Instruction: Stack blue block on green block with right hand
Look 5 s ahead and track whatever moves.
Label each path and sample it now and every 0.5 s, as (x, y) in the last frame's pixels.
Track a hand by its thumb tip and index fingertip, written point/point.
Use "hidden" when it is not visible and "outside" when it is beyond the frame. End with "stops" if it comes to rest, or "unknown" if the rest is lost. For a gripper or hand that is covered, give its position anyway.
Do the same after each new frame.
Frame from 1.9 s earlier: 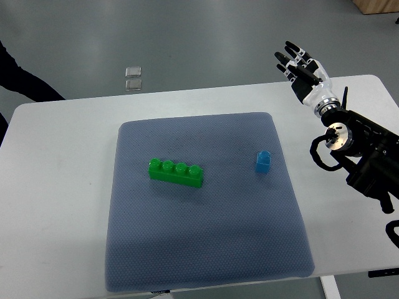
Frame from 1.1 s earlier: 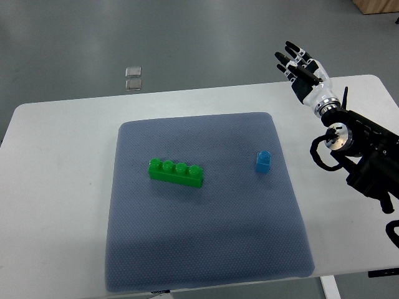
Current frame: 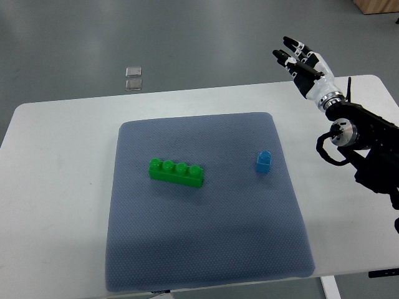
five-fingered robot hand: (278, 60)/(274, 52) (262, 82)/(261, 53) (258, 138)/(235, 117) (262, 149)/(239, 130) (267, 160)/(243, 143) (270, 168)/(246, 154) (270, 170)/(245, 156) (270, 171)/(245, 157) (272, 170)/(247, 156) (273, 168)/(249, 153) (269, 170)/(246, 156)

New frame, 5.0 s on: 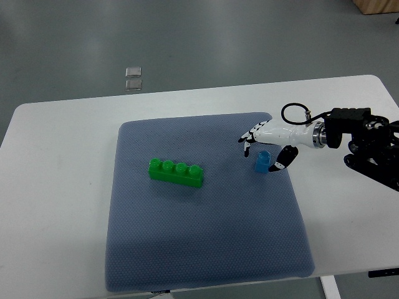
small blue block: (263, 162) (262, 162) (261, 162) (261, 163) (260, 162) (257, 161) (252, 149) (207, 143) (188, 154) (180, 158) (179, 161)
five-fingered robot hand: (269, 170)/(246, 156) (270, 169)/(247, 156) (269, 171)/(247, 160) (269, 170)/(248, 160) (266, 167)/(248, 159) (264, 164)/(247, 160) (257, 153)/(242, 149) (213, 146)/(196, 145) (195, 156)/(177, 156) (187, 160)/(169, 161) (186, 163)/(167, 164)

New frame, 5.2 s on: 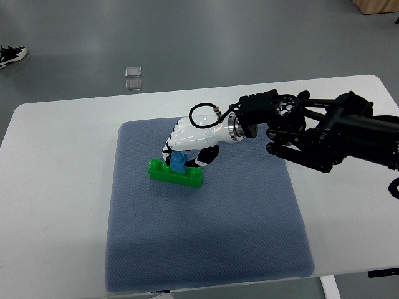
small blue block: (179, 162) (178, 164) (177, 166) (175, 169) (175, 167) (175, 167) (176, 167) (176, 169) (176, 168) (177, 166) (179, 165)
five-fingered robot hand: (186, 164)/(168, 164) (185, 166)/(167, 167) (184, 168)/(166, 169) (181, 172)/(163, 173) (181, 170)/(164, 171) (182, 169)/(164, 171) (182, 170)/(165, 171) (182, 171)/(165, 171) (182, 171)/(165, 168) (187, 169)/(165, 165) (191, 166)/(166, 158)

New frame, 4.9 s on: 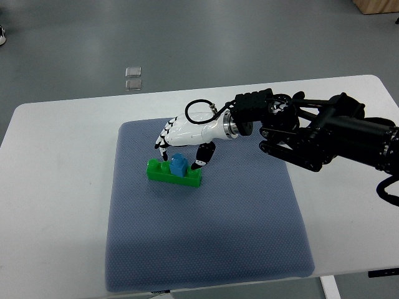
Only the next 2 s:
five-fingered robot hand: (191, 168)/(166, 160) (190, 146)/(164, 134) (190, 101)/(171, 78) (211, 46)/(207, 19) (246, 55)/(238, 47)

